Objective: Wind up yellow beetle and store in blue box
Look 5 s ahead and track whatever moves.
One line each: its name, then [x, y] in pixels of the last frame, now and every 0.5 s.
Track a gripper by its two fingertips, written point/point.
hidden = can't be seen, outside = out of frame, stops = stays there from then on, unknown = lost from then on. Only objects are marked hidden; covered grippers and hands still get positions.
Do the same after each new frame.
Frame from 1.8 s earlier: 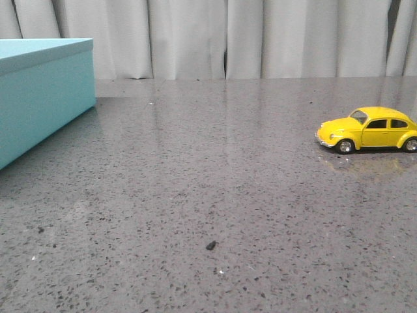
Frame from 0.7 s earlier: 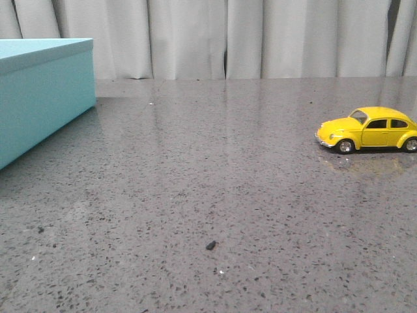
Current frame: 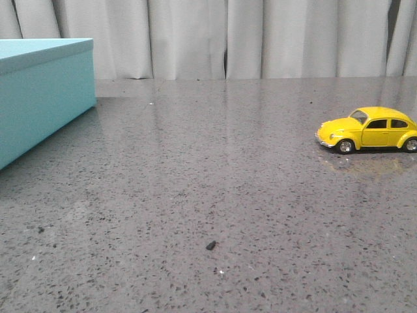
right gripper: outside outside outside outside outside outside outside outside [416, 58]/[408, 53] [398, 78]/[388, 73] [384, 96]/[373, 90]

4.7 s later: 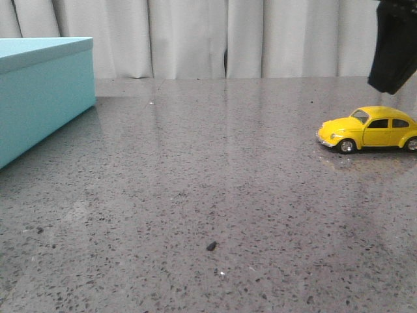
yellow toy beetle car: [371, 130] [371, 130] [371, 130] [372, 130] [377, 130] [394, 130] [401, 129] [363, 129] [188, 133] [87, 137] [87, 137]
right gripper: [387, 92]/[375, 86] [382, 98]/[371, 93] [377, 105]/[367, 100] [374, 109]/[365, 105] [377, 109]/[369, 105] [380, 109]/[371, 104] outside outside outside outside outside

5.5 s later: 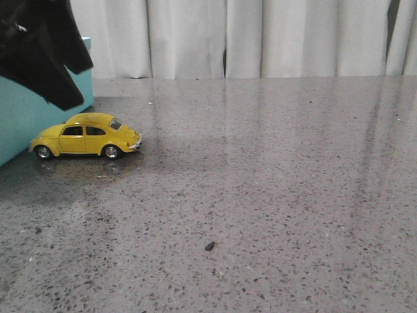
yellow toy beetle car: [87, 137] [87, 137] [102, 115] [111, 102] hidden hidden hidden hidden hidden hidden hidden
left gripper: [73, 106]/[83, 69] [84, 149]/[101, 116] [105, 127]/[115, 103] [117, 113]/[124, 95] outside outside [16, 101]/[26, 91] outside outside outside outside

